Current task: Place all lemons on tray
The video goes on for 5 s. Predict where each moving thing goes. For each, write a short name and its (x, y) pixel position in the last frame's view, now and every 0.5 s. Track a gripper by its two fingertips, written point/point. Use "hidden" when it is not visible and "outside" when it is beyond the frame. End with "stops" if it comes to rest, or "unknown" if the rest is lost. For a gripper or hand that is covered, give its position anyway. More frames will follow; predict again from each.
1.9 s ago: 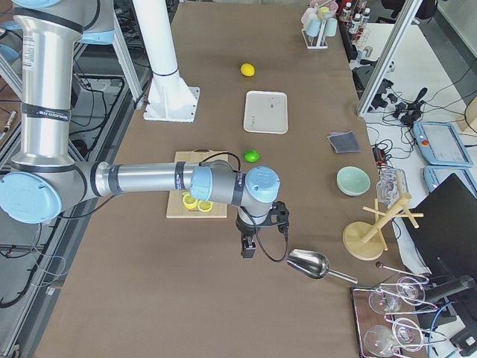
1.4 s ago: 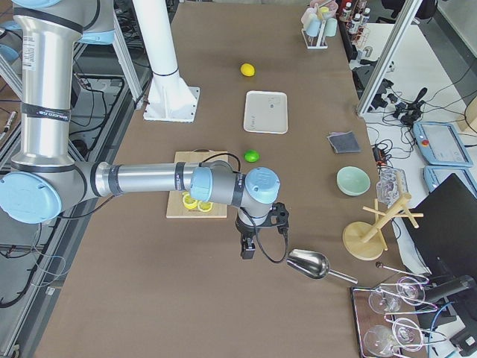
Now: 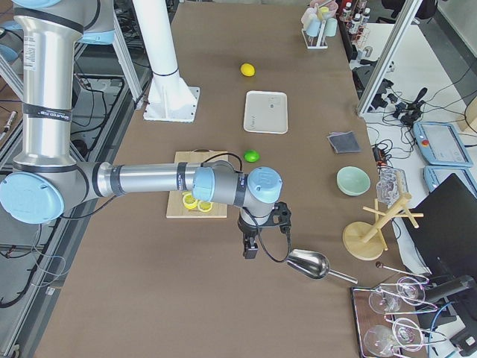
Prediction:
green lemon: (252, 156) hidden hidden hidden (252, 156) (252, 156) (252, 156) (252, 155) (255, 151) (257, 145) (258, 137)
robot's left gripper: outside outside outside outside (275, 2)/(276, 6) (275, 13)/(276, 16) (275, 19)/(278, 22) (276, 28)/(277, 32) (276, 35)/(277, 38) (273, 50)/(274, 53) (266, 58)/(263, 64)
robot's right gripper: (243, 228)/(246, 253) (252, 221)/(257, 246) (277, 194)/(288, 215) (279, 165)/(285, 184) (274, 145)/(277, 162) (260, 144)/(261, 160) (252, 148)/(252, 163) (250, 148)/(250, 162) (251, 150)/(251, 159) (257, 140)/(257, 150) (262, 129)/(262, 138)

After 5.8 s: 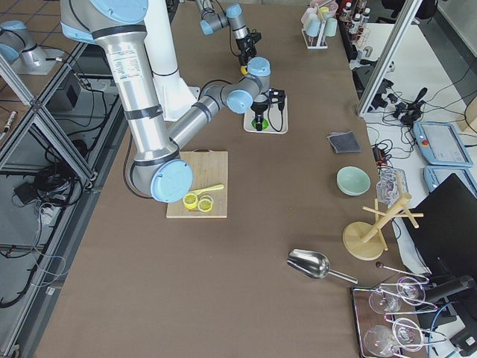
green lemon: (260, 124) (259, 122) (257, 121) (257, 119) (258, 117) (258, 116) (260, 117) (263, 118) (267, 119) (269, 121) (270, 122)
yellow lemon: (247, 70) (247, 70) (247, 70) (247, 70) (247, 70) (247, 70) (247, 69) (247, 69) (253, 73) (257, 79) hidden
robot's left gripper: (252, 67)/(245, 73) (251, 71)/(242, 78) (254, 68)/(246, 74) (254, 66)/(246, 73) (253, 67)/(246, 74) (251, 68)/(245, 75) (248, 71)/(243, 75) (249, 70)/(245, 74) (256, 73)/(252, 78) (260, 80)/(257, 86) (265, 87)/(263, 93)
robot's right gripper: (259, 120)/(259, 130) (258, 119)/(257, 129) (256, 117)/(256, 127) (254, 114)/(254, 124) (255, 112)/(255, 121) (258, 113)/(258, 122) (259, 115)/(259, 123) (261, 114)/(261, 123) (267, 117)/(268, 125) (270, 113)/(270, 125) (271, 103)/(271, 117)

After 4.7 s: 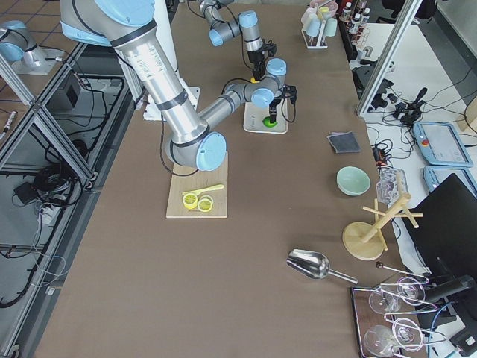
yellow lemon: (258, 81) hidden hidden hidden hidden (266, 97) stops
robot's left gripper: (261, 83)/(259, 89) (266, 89)/(264, 95) (267, 92)/(265, 98) (270, 88)/(268, 96) (286, 61)/(284, 69) (294, 23)/(291, 30) (282, 2)/(280, 9) outside outside stops
robot's right gripper: (271, 108)/(271, 122) (270, 103)/(271, 118) (269, 111)/(270, 127) (266, 125)/(268, 141) (265, 146)/(266, 163) (267, 174)/(271, 194) (262, 200)/(269, 222) (259, 207)/(264, 231) (251, 211)/(252, 235) (246, 214)/(247, 239) (247, 214)/(247, 238)

